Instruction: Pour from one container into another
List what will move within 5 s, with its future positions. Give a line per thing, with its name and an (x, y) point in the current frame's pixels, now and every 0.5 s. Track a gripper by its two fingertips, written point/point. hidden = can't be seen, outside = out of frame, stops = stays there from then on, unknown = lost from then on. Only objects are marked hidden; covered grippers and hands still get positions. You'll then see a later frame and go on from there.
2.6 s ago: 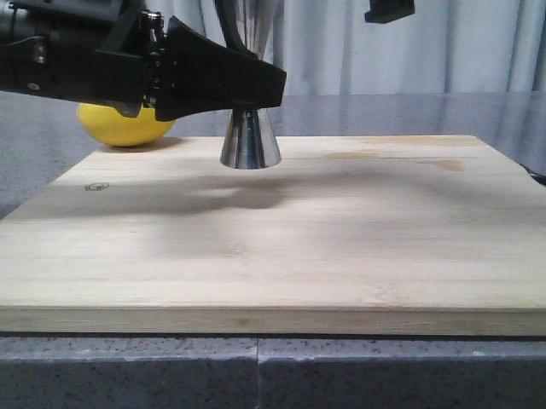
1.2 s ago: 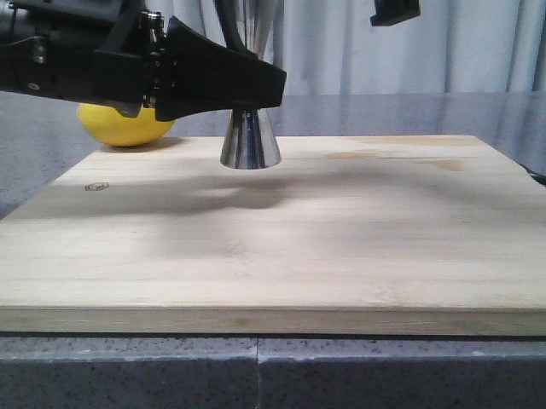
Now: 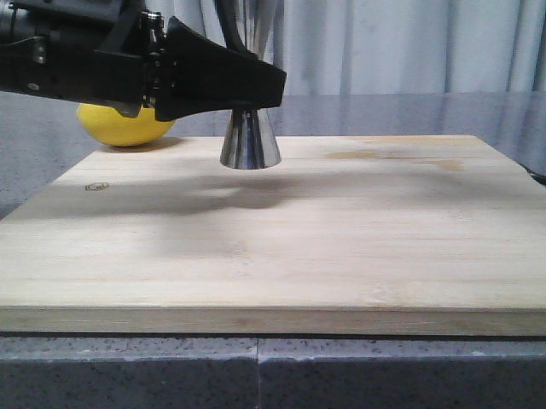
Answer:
small clear glass beaker: hidden hidden hidden (424, 54) (419, 78) (418, 106) (414, 119) stops
robot's right gripper: outside outside (394, 4)/outside (404, 42)/(426, 32) (386, 91)/(407, 82) (396, 115)/(414, 107) (384, 125)/(402, 117) (383, 126)/(400, 118) stops

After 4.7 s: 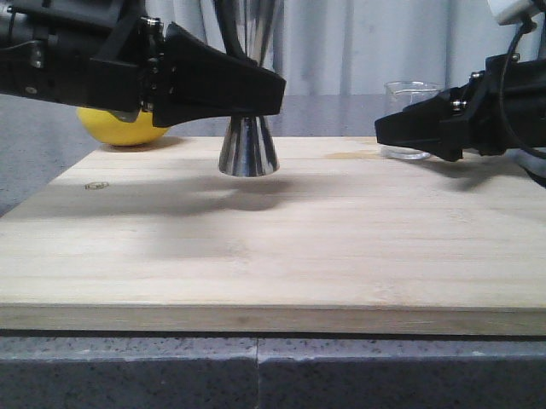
steel double-cone jigger: (247, 85) (247, 85) (247, 85) (247, 85) (245, 85) (237, 84) (201, 84) (200, 89) (201, 84) (195, 85) (193, 88)
robot's left gripper: (282, 92)/(284, 95) (282, 92)/(284, 95) (282, 92)/(284, 95) (282, 92)/(284, 95) (282, 92)/(284, 95) (270, 93)/(273, 95) (233, 96)/(235, 99) (232, 101)/(233, 104) (232, 97)/(234, 101) (221, 93)/(223, 97) (223, 108)/(225, 111)
robot's right gripper: (383, 131)/(403, 122) (380, 127)/(406, 116) (379, 126)/(406, 115) (381, 108)/(410, 96) (386, 66)/(417, 56) outside outside outside stops

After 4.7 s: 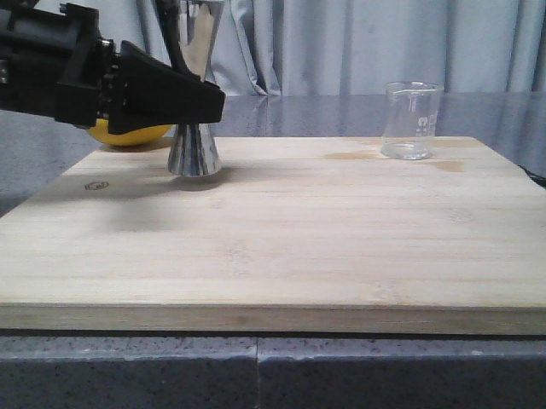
steel double-cone jigger: (192, 88) (194, 88) (196, 88) (199, 93) (204, 100) (205, 103) (205, 103) (205, 104) (203, 107) stops
robot's left gripper: (222, 102)/(224, 106) (223, 106)/(225, 109) (223, 102)/(225, 104) (237, 106)/(239, 109) (235, 116)/(237, 119) (235, 116)/(237, 120) (235, 117)/(237, 121) (235, 118)/(237, 122) (234, 123)/(236, 127) stops

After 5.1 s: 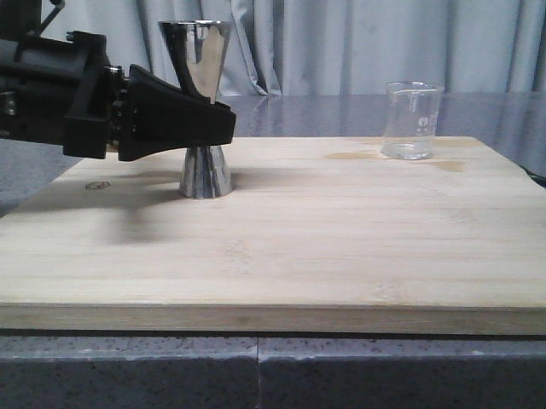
robot's left gripper: (234, 128)/(237, 132) (236, 128)/(238, 133) (236, 128)/(238, 132) (236, 129)/(238, 133) (236, 129)/(238, 134) (236, 129)/(238, 134) (232, 147)/(236, 159) (232, 144)/(237, 161) (231, 141)/(237, 156) (211, 130)/(216, 143) (198, 122)/(201, 135)

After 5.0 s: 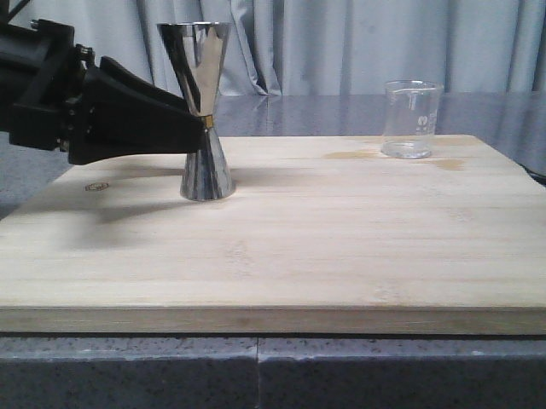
robot's left gripper: (198, 122)/(200, 135) (125, 62)/(126, 68) outside outside outside outside outside outside outside outside outside

